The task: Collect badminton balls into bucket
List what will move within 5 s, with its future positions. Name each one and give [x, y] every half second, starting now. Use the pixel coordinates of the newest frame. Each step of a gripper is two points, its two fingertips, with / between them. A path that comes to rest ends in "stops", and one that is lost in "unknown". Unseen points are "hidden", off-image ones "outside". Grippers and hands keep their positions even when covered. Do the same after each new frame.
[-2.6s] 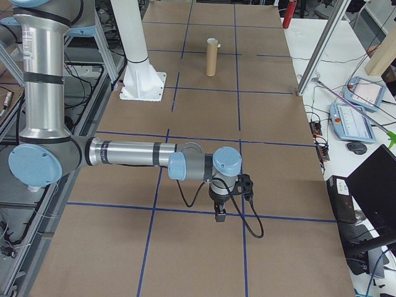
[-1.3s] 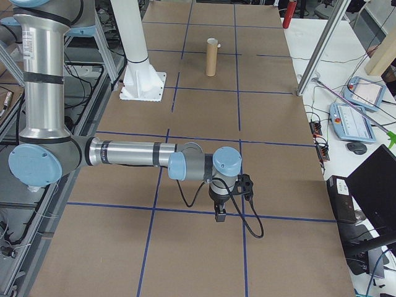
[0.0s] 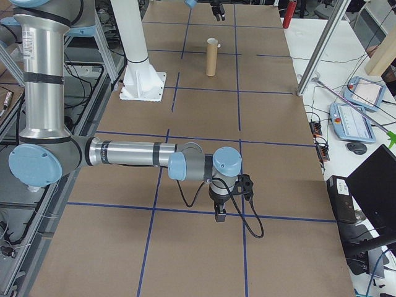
white shuttlecock: [215, 45] [215, 45] [215, 45] [215, 45] [215, 45] [215, 43] [214, 38] [214, 34] [216, 26] [219, 19] [220, 15]
left gripper: [218, 20]/[224, 20] [211, 30]/[220, 28] [207, 37]/[216, 35] [209, 38]/[215, 37] [210, 38]/[214, 38] [211, 37]/[214, 36] [212, 33]/[214, 33] [213, 29]/[214, 29] [215, 22]/[217, 22] [217, 15]/[219, 16] [219, 12]/[220, 13]

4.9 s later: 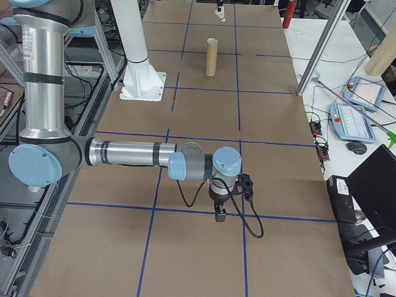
white shuttlecock: [220, 14] [219, 19] [217, 24] [215, 28] [213, 33] [213, 37] [212, 41] stops
left gripper: [219, 11]/[220, 11] [218, 16]/[219, 17] [217, 21]/[217, 22] [215, 25]/[216, 27] [213, 30]/[214, 31] [217, 30]/[217, 32] [220, 31]/[219, 33] outside outside outside outside

